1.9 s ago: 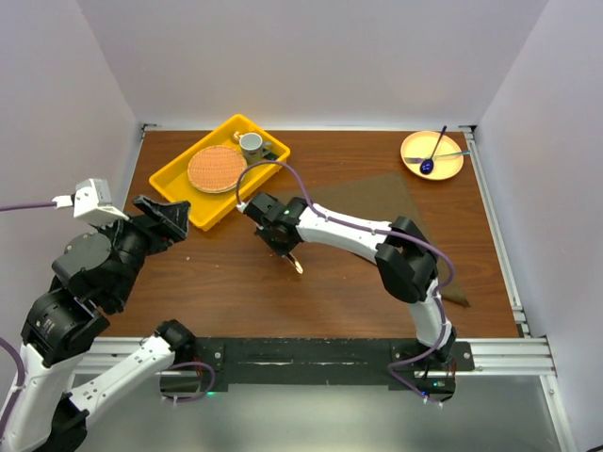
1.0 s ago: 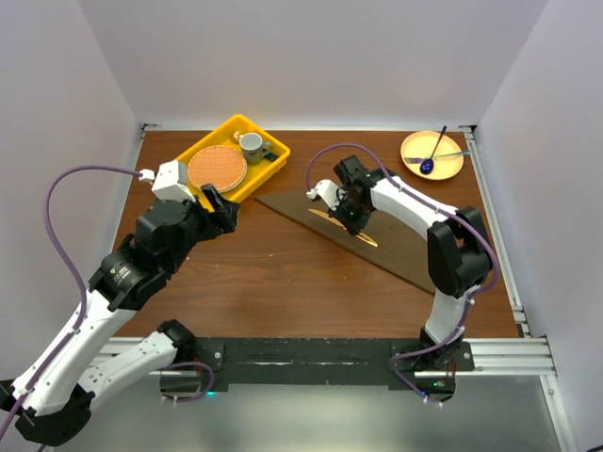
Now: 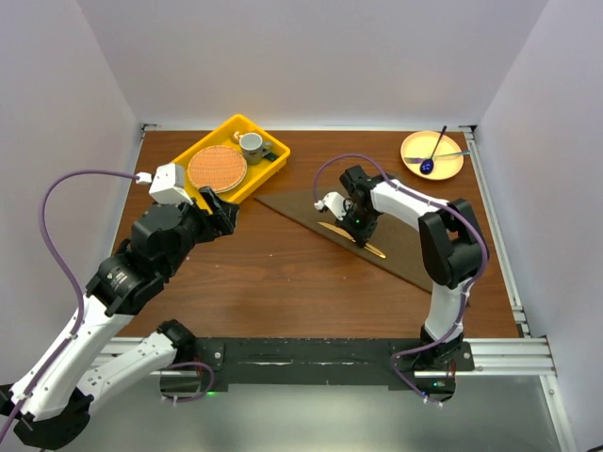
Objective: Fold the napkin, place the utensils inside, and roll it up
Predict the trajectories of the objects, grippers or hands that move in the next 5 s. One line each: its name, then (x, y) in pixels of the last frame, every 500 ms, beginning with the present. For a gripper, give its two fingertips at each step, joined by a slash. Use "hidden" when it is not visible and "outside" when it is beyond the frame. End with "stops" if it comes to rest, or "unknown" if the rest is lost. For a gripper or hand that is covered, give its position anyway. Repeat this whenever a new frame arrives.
brown cloth napkin: (374, 227) (374, 227) (374, 227) (374, 227) (374, 227) (374, 227) (376, 227) (382, 229) (386, 231) stops
robot's left gripper: (209, 210)/(237, 205) (209, 210)/(237, 205) (226, 210)/(256, 204) (254, 221)/(272, 210) (258, 214)/(270, 203) (261, 202)/(264, 199) (276, 194)/(276, 194) (327, 203)/(327, 203) (361, 224)/(361, 224) (369, 230)/(369, 230) (370, 240)/(382, 244)
robot's right gripper: (361, 243)/(361, 242) (362, 243)/(362, 243) (358, 237)/(368, 224) (366, 222)/(392, 219) (366, 221)/(393, 219) (369, 224)/(397, 221) (370, 225)/(398, 223) (375, 223)/(404, 223) (382, 225)/(412, 226) (382, 225)/(412, 226) (381, 229)/(412, 232)

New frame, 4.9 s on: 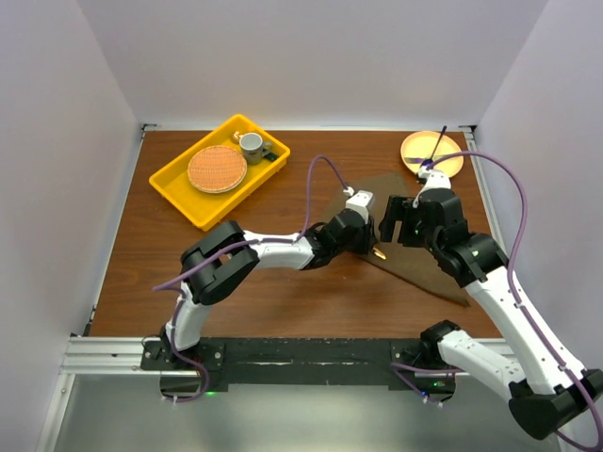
brown cloth napkin: (388, 233) (388, 233) (388, 233) (388, 233) (388, 233) (388, 233) (388, 233) (387, 231) (381, 227) (371, 222) (368, 220)
robot's left gripper: (371, 239)/(377, 241) (345, 217)/(359, 221) (302, 229)/(314, 235) (302, 237)/(314, 244) (311, 237)/(322, 244) (314, 240)/(326, 247) (314, 237)/(325, 244) (313, 235)/(323, 241) (309, 239)/(319, 244) (304, 240)/(315, 245) (301, 241)/(313, 246)
robot's right gripper: (381, 225)/(412, 227) (388, 225)/(420, 235) (421, 268)/(435, 286) (444, 288)/(450, 308) (458, 290)/(461, 308) (462, 289)/(465, 307) (462, 293)/(465, 304) (473, 283)/(473, 284) (430, 253)/(430, 253) (375, 212)/(375, 212) (349, 205)/(349, 205)

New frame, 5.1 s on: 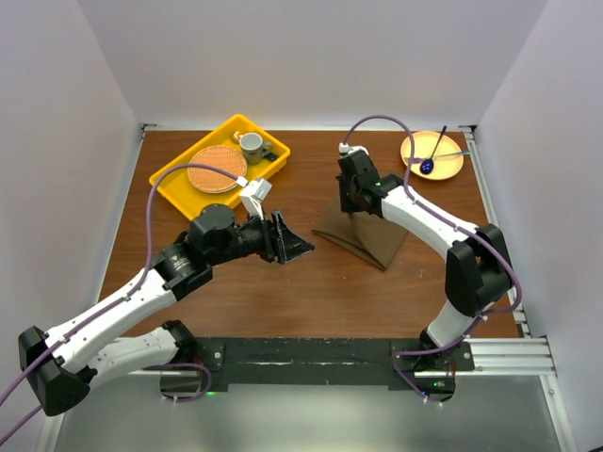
robot's left gripper: (301, 241)/(313, 246) (300, 239)/(312, 244) (296, 239)/(309, 243) (295, 233)/(309, 237) (321, 206)/(344, 209) (310, 205)/(331, 210) (313, 216)/(326, 219) (315, 226)/(321, 228) (313, 218)/(325, 221) (332, 220)/(340, 221) (328, 222)/(335, 224)
robot's right gripper: (347, 205)/(347, 205) (338, 209)/(339, 209) (332, 208)/(333, 208) (322, 207)/(346, 206) (408, 205)/(427, 213) (409, 211)/(418, 215) (403, 205)/(411, 208) (402, 208)/(405, 210) (403, 205)/(407, 206) (399, 217)/(403, 218) (385, 212)/(390, 213)

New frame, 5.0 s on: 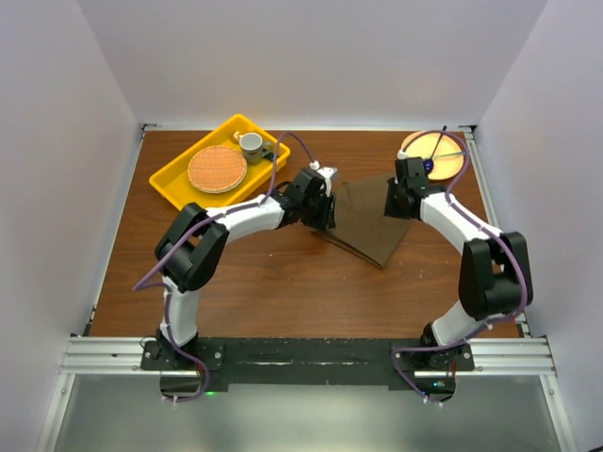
brown cloth napkin: (367, 218) (367, 218) (367, 218) (367, 219) (367, 219) (367, 219) (367, 219) (367, 219) (354, 233) (340, 246) (335, 250)
robot's left gripper: (327, 224)/(335, 226) (330, 228)/(337, 230) (327, 226)/(334, 228) (318, 227)/(327, 229) (283, 216)/(297, 214) (285, 234)/(298, 231) (286, 233)/(298, 231) (285, 237)/(299, 234) (265, 241)/(279, 235) (278, 265)/(292, 253) (294, 264)/(303, 254)
robot's right gripper: (388, 213)/(393, 214) (376, 247)/(378, 248) (365, 241)/(368, 241) (367, 247)/(371, 247) (345, 254)/(361, 243) (348, 259)/(361, 246) (352, 253)/(359, 246) (355, 249)/(355, 249) (333, 261)/(333, 261) (311, 274)/(311, 274) (307, 273)/(307, 273)

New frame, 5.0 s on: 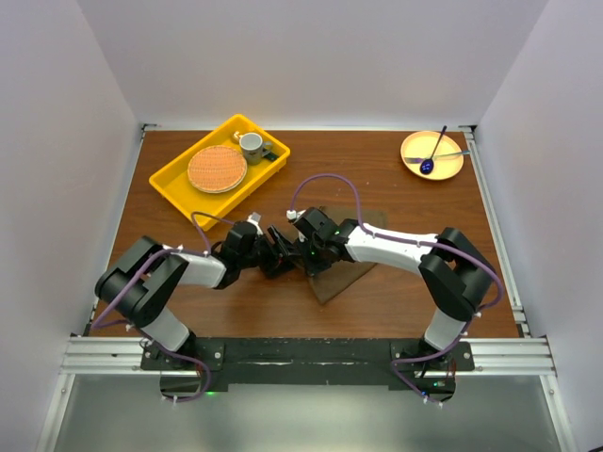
robot's left gripper: (294, 265)/(304, 254) (296, 260)/(296, 259) (295, 261)/(295, 261) (295, 261)/(295, 261) (294, 259)/(294, 259) (289, 251)/(296, 248) (280, 245)/(299, 240) (282, 250)/(304, 240) (293, 245)/(300, 242) (295, 246)/(295, 246) (297, 250)/(297, 250)
robot's right gripper: (307, 273)/(307, 273) (300, 283)/(311, 275) (298, 293)/(312, 278) (310, 286)/(315, 280) (310, 284)/(310, 284) (316, 274)/(316, 274) (316, 273)/(316, 273) (321, 271)/(321, 271) (325, 269)/(325, 269) (314, 275)/(324, 270) (297, 269)/(313, 254)

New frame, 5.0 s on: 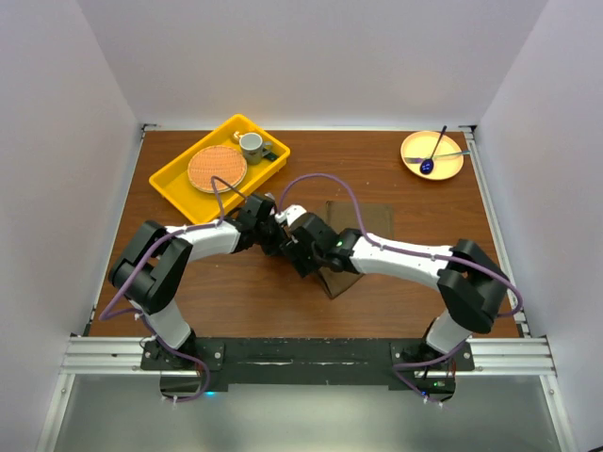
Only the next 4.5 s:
brown cloth napkin: (344, 244) (344, 244) (342, 244) (345, 242) (349, 240) (354, 240) (359, 239) stops
robot's left gripper: (296, 250)/(296, 250) (296, 250)/(296, 250) (292, 249)/(293, 249) (278, 229)/(287, 227) (290, 239)/(296, 239) (315, 242)/(316, 242) (324, 241)/(324, 241) (331, 236)/(331, 236) stops
robot's right gripper: (298, 266)/(314, 252) (302, 271)/(313, 259) (307, 263)/(307, 263) (313, 250)/(313, 250) (323, 249)/(323, 249) (328, 248)/(328, 248) (329, 248)/(329, 248) (336, 242)/(340, 242) (333, 244)/(352, 238) (351, 259)/(358, 256)

